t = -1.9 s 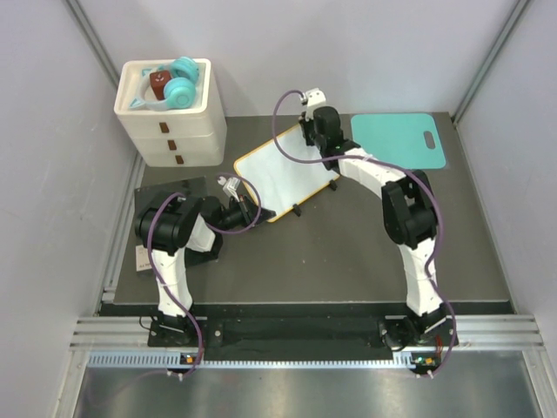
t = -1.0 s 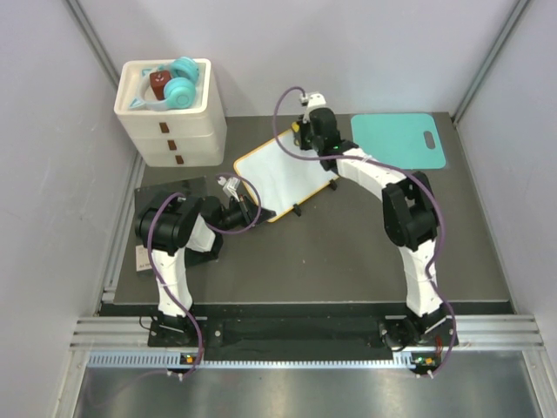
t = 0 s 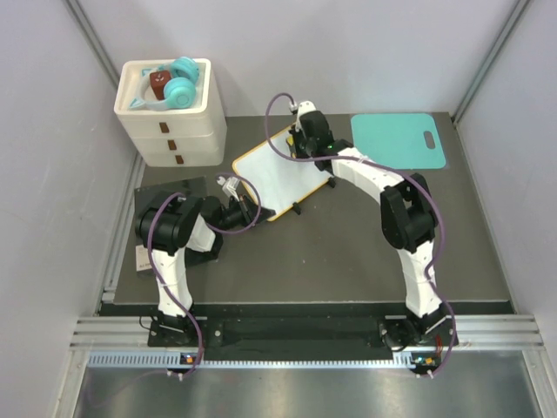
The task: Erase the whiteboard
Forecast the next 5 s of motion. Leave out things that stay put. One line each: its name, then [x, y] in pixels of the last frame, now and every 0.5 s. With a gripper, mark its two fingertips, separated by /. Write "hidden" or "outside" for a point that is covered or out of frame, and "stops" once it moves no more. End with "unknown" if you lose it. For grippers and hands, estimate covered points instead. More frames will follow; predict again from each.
yellow bone-shaped eraser: [292, 145] [312, 136] [320, 145] [328, 167] [325, 166] [309, 161] [280, 155] [265, 150] [308, 149] [328, 160] [339, 196]
robot's right gripper: [297, 148]/[299, 147] [317, 138]/[320, 137] [322, 150]/[325, 149] [327, 169]/[329, 169] [328, 167]/[331, 167] [318, 164]/[320, 164] [279, 156]/[282, 155] [267, 151]/[269, 150] [310, 146]/[313, 146] [327, 159]/[330, 160] [340, 195]/[343, 195]

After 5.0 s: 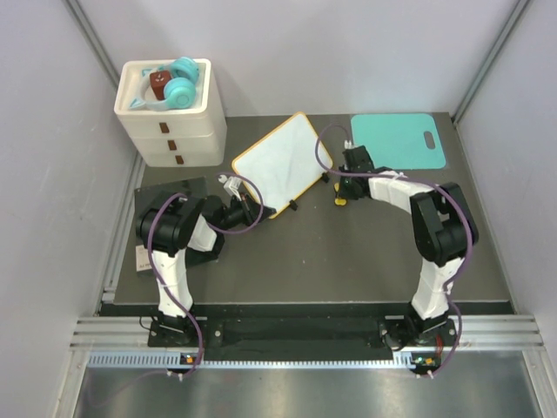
yellow-framed whiteboard: [283, 165] [284, 165] [283, 165] [283, 165] [283, 165] [283, 165] [283, 165] [274, 165] [267, 165] stops
yellow bone-shaped eraser: [339, 195] [332, 211] stops
robot's left gripper: [275, 211]/[275, 211] [276, 211]/[276, 211] [277, 214]/[279, 214] [277, 218]/[282, 220] [276, 229]/[276, 229] [296, 228]/[296, 228] [285, 224]/[285, 224] [281, 220]/[281, 220] [270, 221]/[270, 221] [246, 213]/[246, 213] [238, 214]/[238, 214]
robot's right gripper: [340, 195]/[343, 196] [319, 218]/[344, 215] [321, 203]/[346, 201] [328, 179]/[348, 180] [339, 173]/[340, 173] [336, 176]/[338, 176] [330, 172]/[332, 172] [321, 182]/[323, 182] [308, 197]/[310, 197] stops

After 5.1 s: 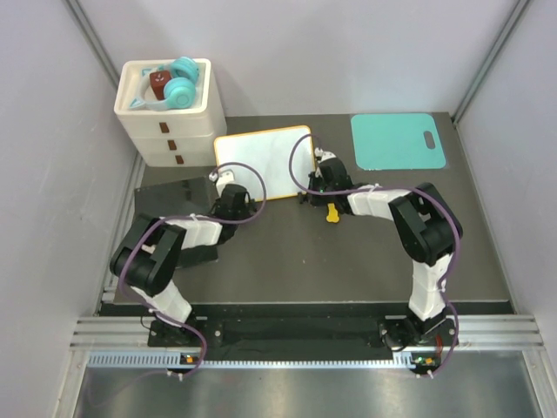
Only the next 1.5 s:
yellow-framed whiteboard: [265, 165] [271, 160] stops
robot's left gripper: [244, 211]/[244, 211] [254, 202]/[254, 202] [262, 209]/[262, 209] [246, 221]/[257, 219]
robot's right gripper: [304, 198]/[306, 198] [302, 201]/[303, 200] [305, 205]/[307, 205] [319, 206]/[338, 204]

